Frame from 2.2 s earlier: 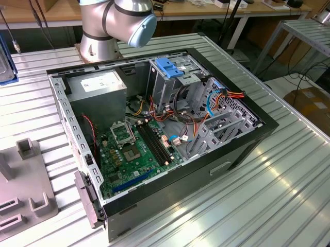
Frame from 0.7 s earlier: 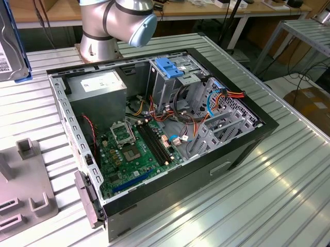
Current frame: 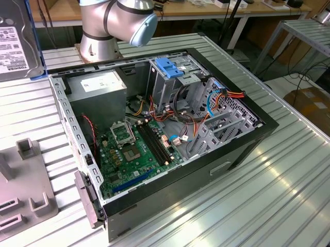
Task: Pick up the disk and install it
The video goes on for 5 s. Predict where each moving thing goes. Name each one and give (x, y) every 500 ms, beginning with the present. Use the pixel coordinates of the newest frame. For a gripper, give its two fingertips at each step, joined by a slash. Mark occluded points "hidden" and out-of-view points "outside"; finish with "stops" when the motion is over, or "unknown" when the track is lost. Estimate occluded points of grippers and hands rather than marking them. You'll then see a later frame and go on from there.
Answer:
hard disk in blue caddy: (13, 39) (22, 38) (33, 36) (47, 35) (62, 34) (77, 32) (87, 34) (95, 37) (108, 37) (117, 38) (117, 38)
gripper: outside outside outside (6, 10)/(9, 19) (51, 8)/(56, 16) (58, 9)/(63, 17) (64, 15)/(70, 24) (76, 17)/(82, 25) (91, 18)/(97, 26) (100, 19)/(106, 27) (101, 19)/(107, 26)

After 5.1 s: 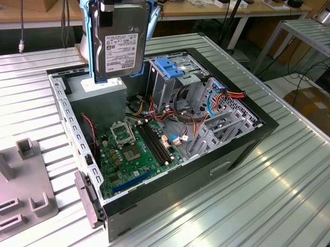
hard disk in blue caddy: (118, 39) (118, 39) (119, 40) (122, 44) (126, 49) (132, 54) (143, 55) (154, 55) (160, 56) (165, 57) (170, 58)
gripper: (101, 19)/(107, 27) (101, 19)/(108, 27) (102, 21)/(109, 29) (104, 23)/(110, 31) (107, 28)/(114, 36) (114, 35)/(121, 44) (125, 36)/(132, 44) (139, 35)/(147, 44) (153, 34)/(162, 42) (157, 34)/(166, 42) (159, 36)/(167, 44)

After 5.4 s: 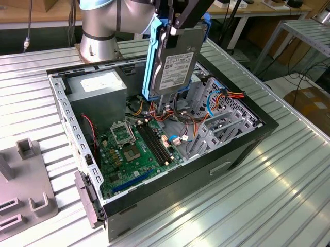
hard disk in blue caddy: (175, 58) (180, 65) (185, 70) (189, 75) (189, 75) (189, 75) (191, 75) (197, 78) (202, 80) (209, 82) (218, 84)
gripper: (162, 39)/(171, 47) (168, 45)/(177, 53) (173, 50)/(183, 59) (177, 55)/(187, 64) (178, 55)/(187, 64) (178, 55)/(187, 64) (178, 55)/(188, 64) (183, 56)/(193, 65) (192, 59)/(202, 68) (199, 64)/(209, 73) (209, 65)/(219, 73)

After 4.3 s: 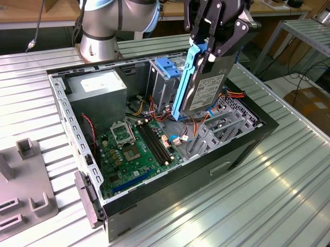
hard disk in blue caddy: (205, 81) (215, 83) (224, 84) (228, 87) (232, 88) (235, 90) (235, 91) (235, 93) (234, 94) stops
gripper: (196, 63)/(206, 71) (205, 65)/(215, 73) (216, 66)/(226, 74) (221, 69)/(231, 77) (227, 70)/(237, 78) (230, 72)/(241, 80) (231, 74)/(241, 82) (231, 75)/(241, 83) (230, 77)/(240, 85) (229, 79)/(239, 87) (229, 80)/(239, 88)

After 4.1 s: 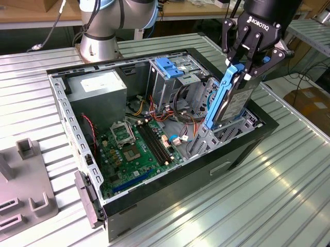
hard disk in blue caddy: (234, 95) (234, 95) (234, 96) (233, 97) (233, 98) (233, 99) (233, 99) (232, 100) (232, 101) stops
gripper: (230, 78)/(240, 86) (229, 79)/(239, 87) (229, 80)/(239, 88) (230, 82)/(239, 90) (230, 82)/(239, 90) (230, 83)/(239, 90) (229, 83)/(239, 91) (229, 84)/(238, 92) (228, 85)/(238, 93) (228, 86)/(237, 94) (227, 87)/(237, 95)

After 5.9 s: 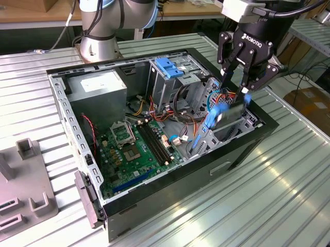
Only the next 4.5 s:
hard disk in blue caddy: (219, 123) (217, 127) (214, 132) stops
gripper: (226, 88)/(236, 97) (224, 87)/(238, 99) (226, 93)/(233, 100) (231, 99)/(231, 99) (233, 101)/(233, 101) (230, 107)/(230, 107) (228, 110)/(228, 110) (226, 114)/(226, 114) stops

